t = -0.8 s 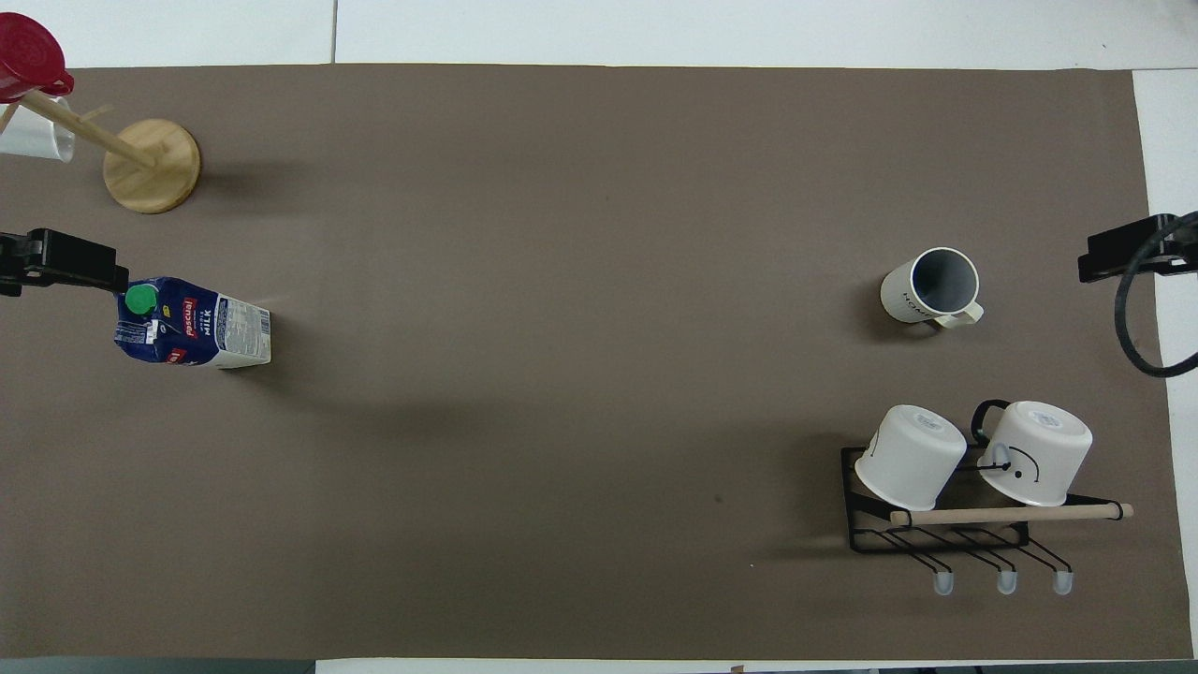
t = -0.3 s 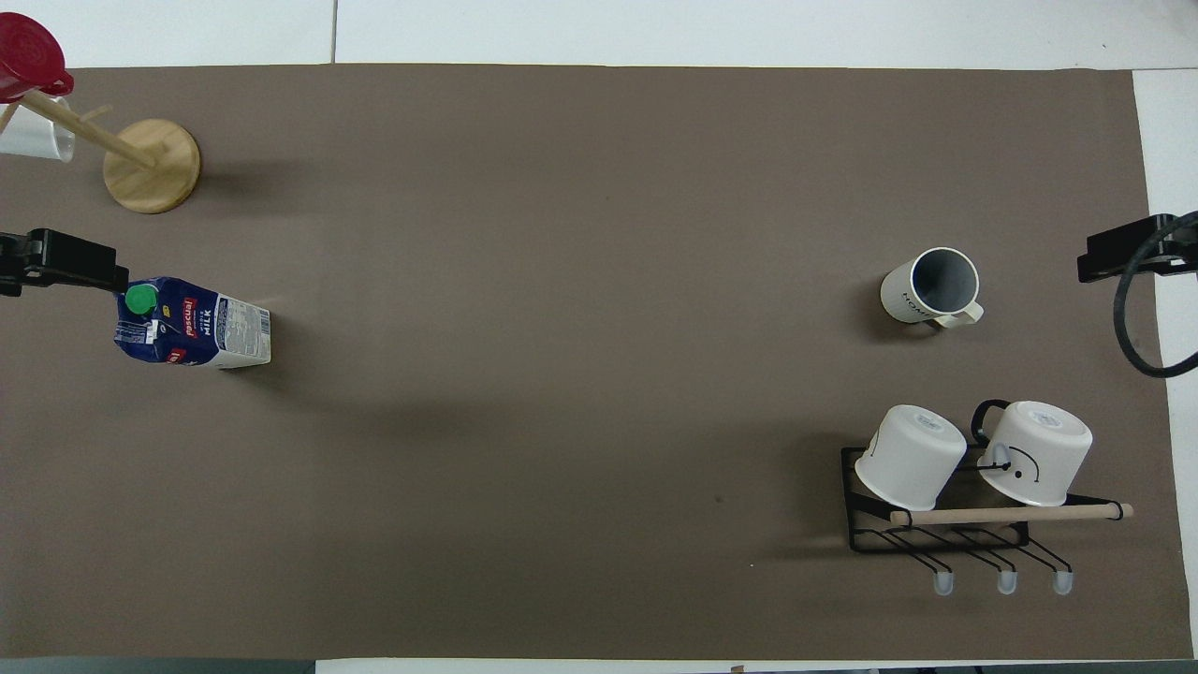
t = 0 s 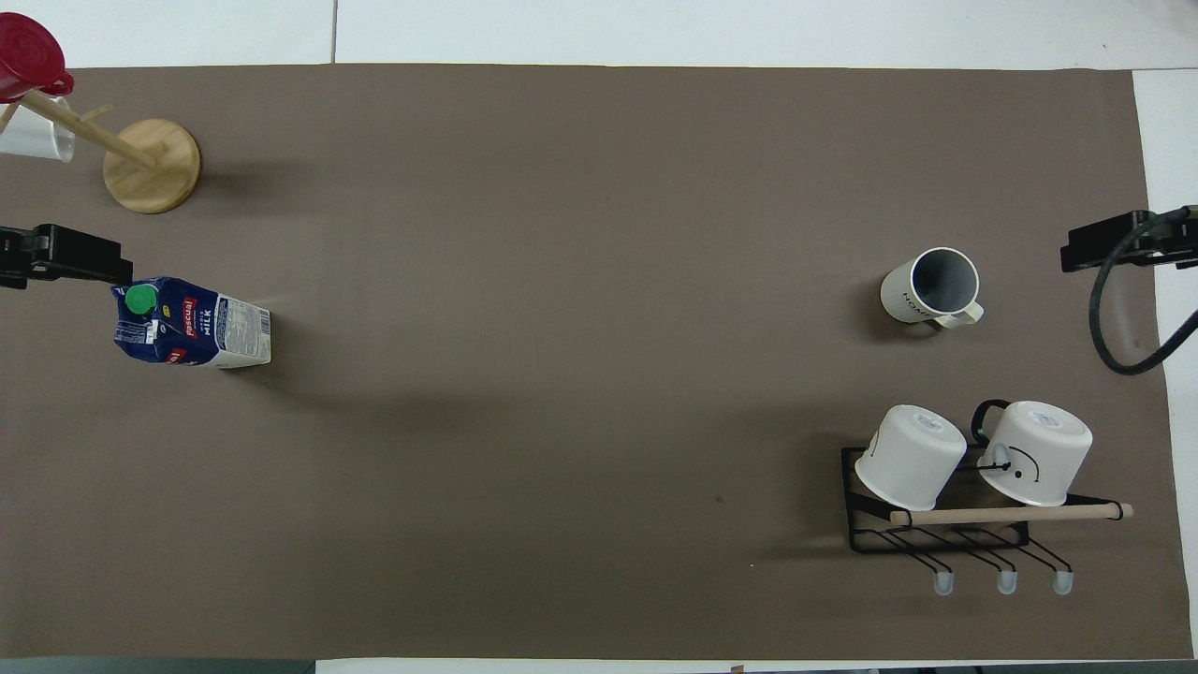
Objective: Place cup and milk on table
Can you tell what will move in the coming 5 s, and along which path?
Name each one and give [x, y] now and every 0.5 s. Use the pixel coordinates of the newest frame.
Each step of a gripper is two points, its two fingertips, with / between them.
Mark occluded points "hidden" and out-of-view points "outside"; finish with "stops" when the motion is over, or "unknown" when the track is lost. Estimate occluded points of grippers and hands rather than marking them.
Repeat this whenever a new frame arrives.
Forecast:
blue milk carton: [193, 324] [193, 324] [193, 324] [193, 324] [195, 323] [171, 308] [141, 305] [127, 307] [126, 303] [206, 290] [391, 279]
white cup with grey interior: [932, 288] [932, 288] [932, 288] [932, 288] [927, 283] [915, 248] [801, 253] [694, 287] [668, 305] [663, 316] [667, 314]
robot's left gripper: [120, 271]/[21, 276] [129, 274]/[37, 281] [169, 296]/[87, 305] [188, 308]/[110, 319] [177, 308]/[137, 314] [147, 288]/[112, 293] [111, 291]/[73, 295] [101, 292]/[62, 295] [98, 290]/[60, 292] [155, 278]/[116, 278] [396, 254]/[360, 259]
robot's right gripper: [1179, 256]/[1071, 259] [1071, 226]/[990, 245] [1000, 230]/[938, 264] [977, 250]/[927, 283] [949, 265]/[944, 268] [954, 231]/[950, 232] [834, 243]/[830, 243] [723, 283]/[719, 283] [698, 306]/[695, 306] [689, 314]/[686, 314] [750, 286]/[693, 283]

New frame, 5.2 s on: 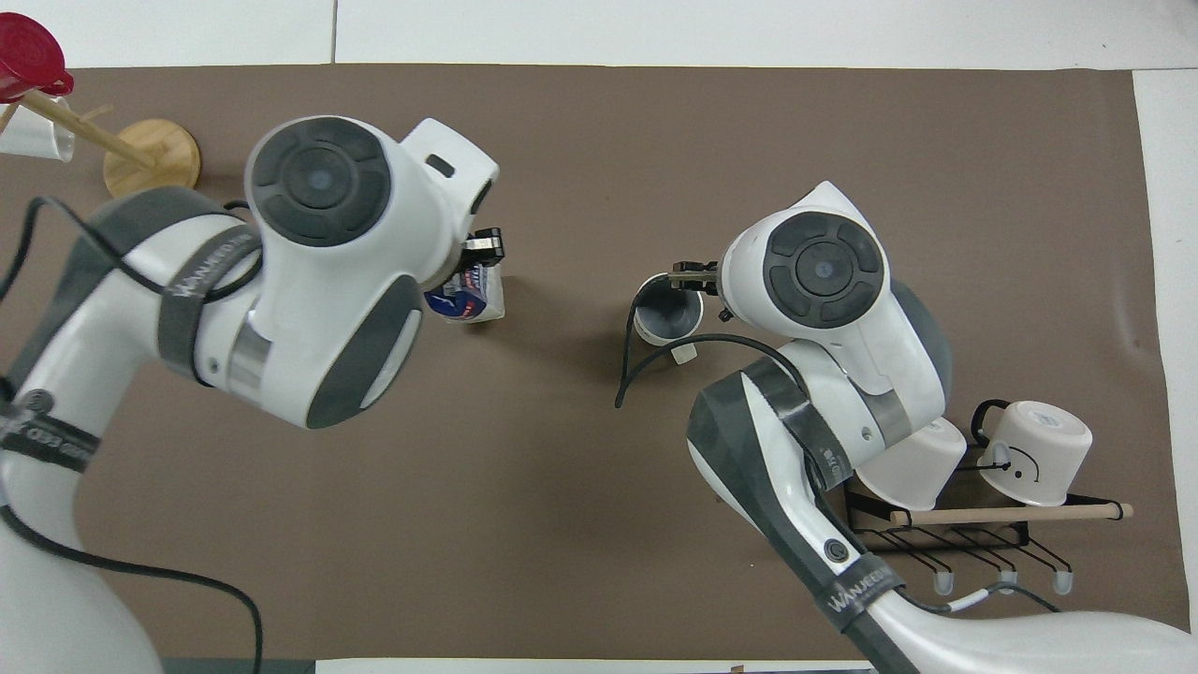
blue milk carton: [457, 277] [567, 296] hidden hidden hidden [582, 311] stops
robot's left gripper: [467, 260]/[432, 266] [583, 289]/[550, 296] [593, 284]/[560, 292] [598, 300]/[565, 307] [609, 297]/[562, 306] [584, 266]/[496, 289] [393, 255]/[299, 274] [232, 271]/[132, 283] [129, 264]/[24, 272] [90, 282]/outside [88, 285]/outside
robot's right gripper: [777, 283]/[702, 278] [943, 278]/[850, 275] [1100, 330]/[999, 323] [1194, 323]/[1089, 308] outside/[1098, 261] [1162, 266]/[1053, 260] [1152, 286]/[1044, 277] [1148, 286]/[1041, 279] [1148, 286]/[1040, 279] [1162, 286]/[1053, 278] [1162, 286]/[1053, 278]

